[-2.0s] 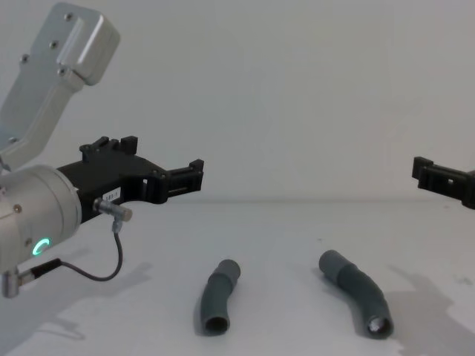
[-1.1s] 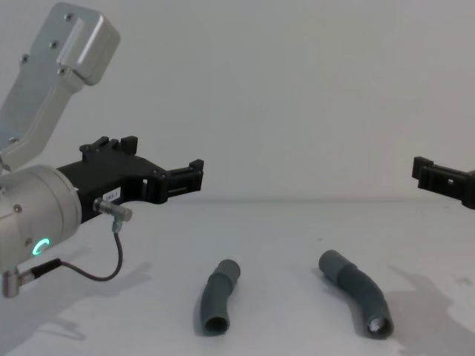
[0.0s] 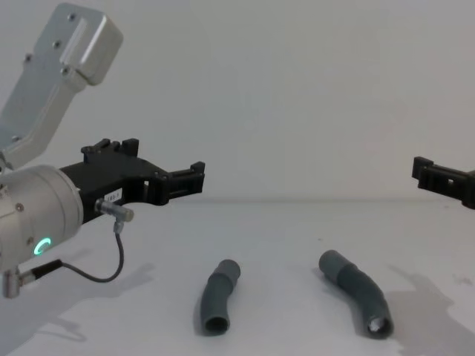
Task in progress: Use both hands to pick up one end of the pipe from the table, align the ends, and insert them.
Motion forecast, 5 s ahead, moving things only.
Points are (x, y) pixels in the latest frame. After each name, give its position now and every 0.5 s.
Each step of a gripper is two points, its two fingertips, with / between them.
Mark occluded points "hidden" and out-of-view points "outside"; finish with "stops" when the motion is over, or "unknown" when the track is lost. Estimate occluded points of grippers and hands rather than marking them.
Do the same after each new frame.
robot's left gripper: (137, 143)/(199, 168) (147, 165)/(209, 188) (149, 194)/(213, 217) (150, 211)/(215, 233) (167, 233)/(233, 252) (184, 247)/(248, 268) (192, 253)/(257, 273) (191, 269)/(256, 283) (198, 275)/(258, 287) (213, 279)/(245, 285) (218, 281)/(240, 285)

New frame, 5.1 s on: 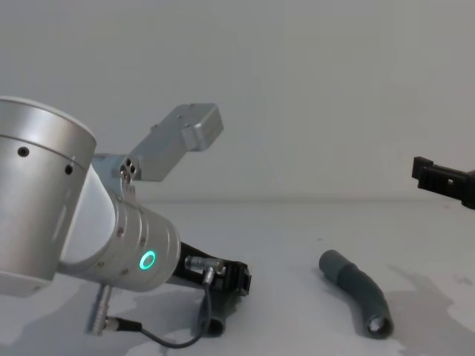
robot's right gripper: (416, 163)/outside (412, 162)/outside (388, 161)/(444, 136) (378, 177)/(432, 157) (367, 211)/(427, 200) (351, 247)/(413, 232) (337, 262)/(396, 243) (339, 278)/(396, 258) (336, 282)/(392, 263) (337, 291)/(389, 272) (348, 292)/(377, 280)

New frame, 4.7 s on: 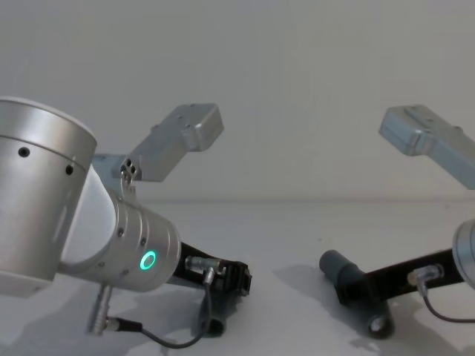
gray hose with white connector: (220, 295) (220, 295) (220, 295) (213, 284) (206, 273) (202, 262) (225, 245) (256, 237) (263, 236) stops
gray hose with socket end: (360, 291) (369, 289) (370, 289) (375, 273) (379, 257) (386, 246) (401, 249) (409, 255) (423, 253) (440, 250) (456, 247)
robot's left gripper: (218, 281)/(240, 285) (218, 281)/(240, 285) (218, 281)/(240, 285) (219, 276)/(240, 280) (216, 259)/(235, 266) (208, 249)/(224, 258) (231, 232)/(245, 243) (269, 225)/(281, 237) (278, 225)/(289, 237) (274, 224)/(284, 235) (281, 227)/(289, 239)
robot's right gripper: (340, 293)/(384, 276) (355, 290)/(372, 283) (359, 291)/(371, 286) (352, 288)/(364, 282) (350, 253)/(360, 245) (363, 248)/(371, 237) (379, 253)/(386, 241) (386, 258)/(392, 246) (395, 262)/(399, 249) (425, 262)/(428, 249) (439, 256)/(442, 242)

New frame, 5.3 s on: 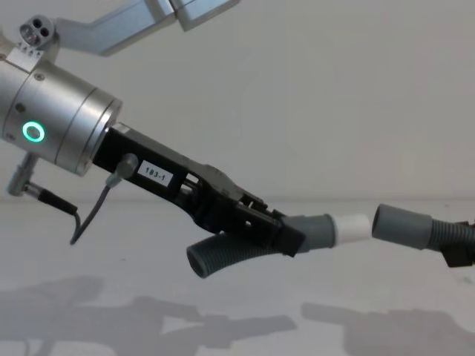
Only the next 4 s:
gray hose with white connector: (277, 239) (283, 240) (285, 242) (289, 244) (297, 243) (297, 242) (291, 249) (289, 260) (303, 258)
gray hose with socket end: (459, 240) (465, 248) (471, 254) (474, 253) (474, 251) (472, 254) (469, 252) (466, 246) (468, 247)
robot's left gripper: (290, 231)/(297, 243) (297, 233)/(304, 246) (300, 235)/(306, 247) (303, 237)/(310, 250) (311, 238)/(317, 250) (311, 235)/(318, 247) (305, 243)/(310, 256) (302, 254)/(306, 267) (317, 250)/(324, 263)
robot's right gripper: (442, 251)/(444, 236) (448, 258)/(448, 243) (457, 265)/(457, 250) (464, 266)/(463, 250) (467, 264)/(466, 248) (461, 266)/(459, 250) (455, 265)/(454, 249) (454, 259)/(452, 242) (455, 259)/(452, 242)

